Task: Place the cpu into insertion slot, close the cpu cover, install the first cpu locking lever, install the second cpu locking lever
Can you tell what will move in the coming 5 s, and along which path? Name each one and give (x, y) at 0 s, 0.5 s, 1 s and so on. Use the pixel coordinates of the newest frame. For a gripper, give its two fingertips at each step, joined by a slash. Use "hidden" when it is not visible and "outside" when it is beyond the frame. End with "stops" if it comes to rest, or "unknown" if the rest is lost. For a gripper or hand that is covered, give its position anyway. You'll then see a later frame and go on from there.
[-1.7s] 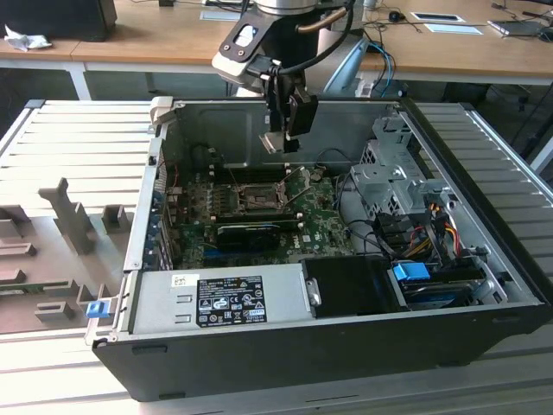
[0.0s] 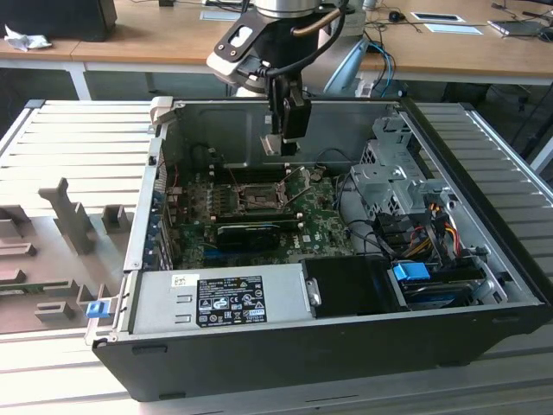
silver CPU chip: (279, 144) (279, 147) (279, 149) (278, 151) (278, 154) (277, 158) (276, 161) (275, 163) (275, 165) (274, 168) (274, 170)
gripper: (290, 163)/(282, 145) (290, 166)/(282, 147) (289, 168)/(282, 149) (289, 170)/(282, 151) (288, 173)/(281, 154) (287, 177)/(280, 158) (286, 180)/(280, 161) (285, 182)/(279, 163) (284, 185)/(279, 166) (283, 187)/(278, 168) (283, 190)/(277, 171)

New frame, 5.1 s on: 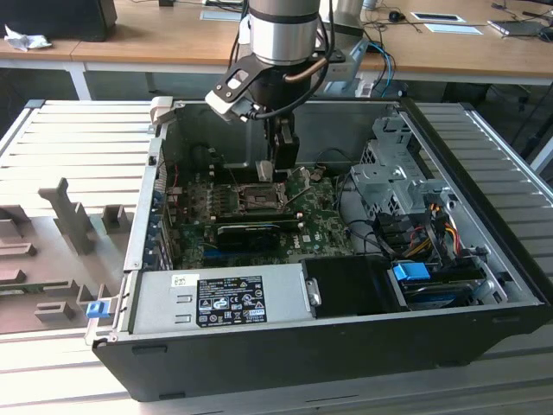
silver CPU chip: (274, 170) (273, 173) (272, 176) (272, 179) (271, 181) (271, 184) (270, 187) (269, 189) (269, 192) stops
gripper: (283, 190)/(277, 171) (282, 193)/(277, 173) (281, 195)/(276, 176) (280, 197)/(276, 178) (279, 200)/(275, 181) (279, 204)/(275, 185) (279, 208)/(275, 189) (278, 210)/(274, 191) (277, 210)/(273, 192) (275, 209)/(271, 191) (272, 209)/(269, 190)

